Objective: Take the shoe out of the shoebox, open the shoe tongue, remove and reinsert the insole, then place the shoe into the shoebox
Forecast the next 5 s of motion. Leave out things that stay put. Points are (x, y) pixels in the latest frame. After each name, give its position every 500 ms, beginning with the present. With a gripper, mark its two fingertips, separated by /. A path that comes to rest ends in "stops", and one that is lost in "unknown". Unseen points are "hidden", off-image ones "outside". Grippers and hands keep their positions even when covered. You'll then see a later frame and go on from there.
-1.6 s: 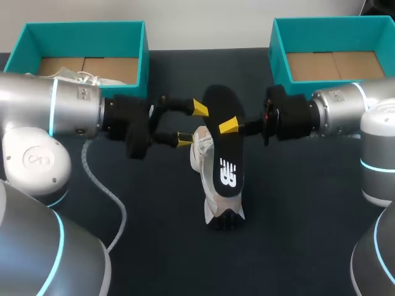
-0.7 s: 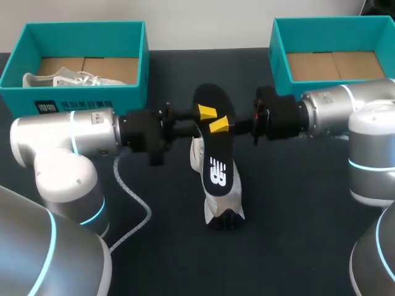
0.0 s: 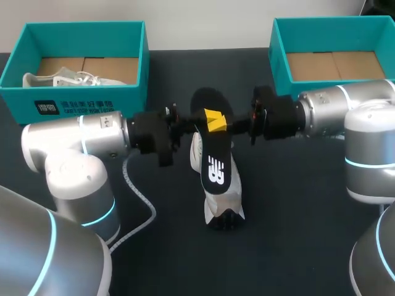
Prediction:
black insole with white logo: (214, 140) (210, 141) (203, 142) (197, 143) (196, 146) (197, 149) (197, 164) (198, 182) (205, 192) stops
robot's left gripper: (221, 120)/(221, 123) (219, 120)/(219, 121) (212, 128)/(212, 130) (205, 128)/(205, 130) (205, 128)/(205, 130) (205, 128)/(205, 130) (208, 147)/(209, 150) (212, 174)/(212, 176) (219, 180)/(220, 182) stops
robot's right gripper: (208, 132)/(208, 133) (213, 130)/(214, 139) (237, 128)/(243, 138) (240, 136)/(250, 132) (254, 138)/(264, 121) (257, 140)/(268, 114) (254, 157)/(258, 125) (250, 177)/(249, 143) (249, 181)/(248, 148) (255, 186)/(253, 152) (252, 188)/(247, 155)

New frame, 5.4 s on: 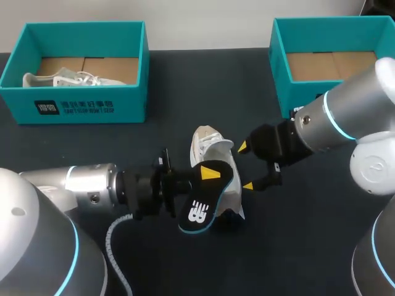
black insole with white logo: (206, 194) (214, 194) (217, 193) (219, 193) (219, 191) (219, 187) (219, 185) (220, 189) (221, 184) (221, 183) (222, 180)
robot's left gripper: (220, 179)/(220, 182) (228, 182)/(228, 185) (233, 185)/(233, 187) (233, 185)/(233, 187) (231, 186)/(231, 188) (227, 179)/(227, 181) (226, 180)/(226, 182) (228, 173)/(228, 184) (228, 173)/(228, 184) (222, 187)/(222, 189) (224, 187)/(224, 189)

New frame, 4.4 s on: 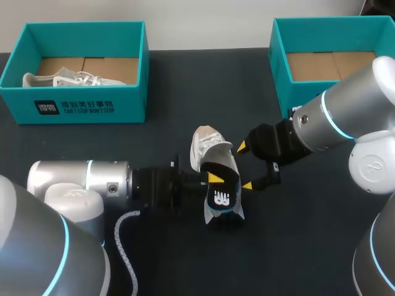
black insole with white logo: (221, 184) (222, 180) (222, 177) (223, 175) (221, 172) (220, 169) stops
robot's left gripper: (223, 183)/(223, 189) (223, 187)/(223, 189) (221, 180)/(221, 182) (223, 172)/(223, 187) (221, 185)/(221, 186) (216, 179)/(216, 180) (222, 170)/(222, 186) (221, 187)/(220, 188) (219, 182)/(219, 183) (223, 174)/(222, 189) (214, 169)/(212, 185)

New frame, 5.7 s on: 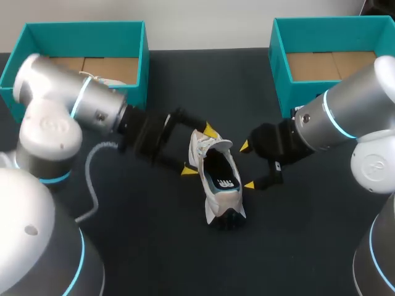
robot's left gripper: (215, 142)/(199, 172) (220, 139)/(193, 163) (221, 139)/(192, 161) (220, 144)/(188, 161) (211, 147)/(199, 151) (205, 162)/(205, 163) (223, 172)/(223, 172) (227, 186)/(227, 187) (234, 182)/(233, 182) (231, 197)/(230, 198) (233, 190)/(233, 190)
robot's right gripper: (247, 188)/(243, 157) (269, 176)/(264, 145) (283, 159)/(278, 126) (296, 151)/(289, 116) stops

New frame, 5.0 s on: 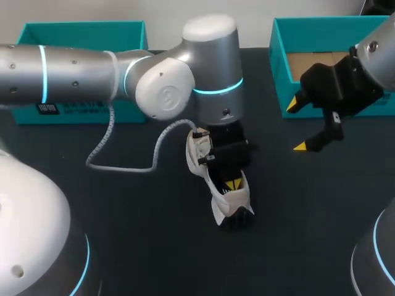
robot's left gripper: (233, 190)/(233, 190) (234, 199)/(233, 200) (231, 207)/(230, 207) (225, 197)/(224, 197) (224, 191)/(223, 192) (224, 178)/(224, 178) (228, 169)/(214, 177) (235, 165)/(205, 180) (233, 160)/(203, 175) (233, 152)/(202, 168) (223, 137)/(193, 152)

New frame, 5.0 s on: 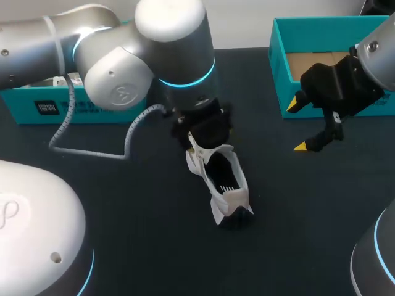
robot's left gripper: (223, 137)/(193, 152) (220, 143)/(203, 151) (223, 153)/(207, 159) (222, 157)/(203, 165) (225, 158)/(212, 163) (226, 160)/(215, 165) (228, 161)/(212, 170) (224, 150)/(194, 170) (231, 156)/(213, 184) (222, 153)/(221, 185) (226, 173)/(239, 202)

